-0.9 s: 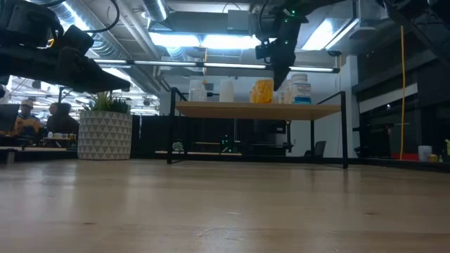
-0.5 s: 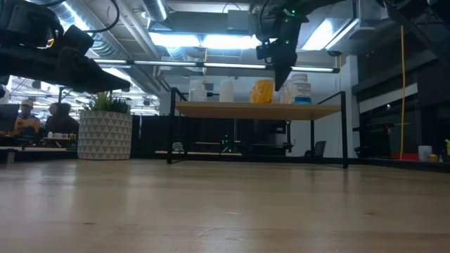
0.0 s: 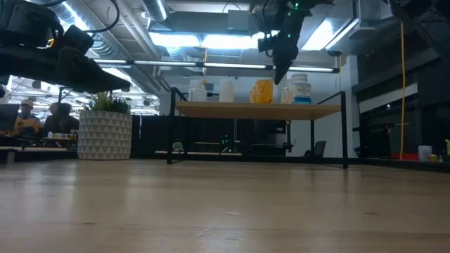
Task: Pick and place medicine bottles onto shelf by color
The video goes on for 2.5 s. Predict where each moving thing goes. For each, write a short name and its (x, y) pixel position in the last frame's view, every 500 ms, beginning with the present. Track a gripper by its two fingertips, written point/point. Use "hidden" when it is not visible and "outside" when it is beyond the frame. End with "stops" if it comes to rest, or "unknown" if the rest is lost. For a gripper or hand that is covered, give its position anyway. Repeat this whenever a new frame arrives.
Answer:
robot's right gripper: (278, 85)/(278, 85) (248, 11)/(247, 12) (284, 19)/(283, 19) (349, 26)/(349, 27) (369, 50)/(368, 52) (369, 59)/(367, 60)

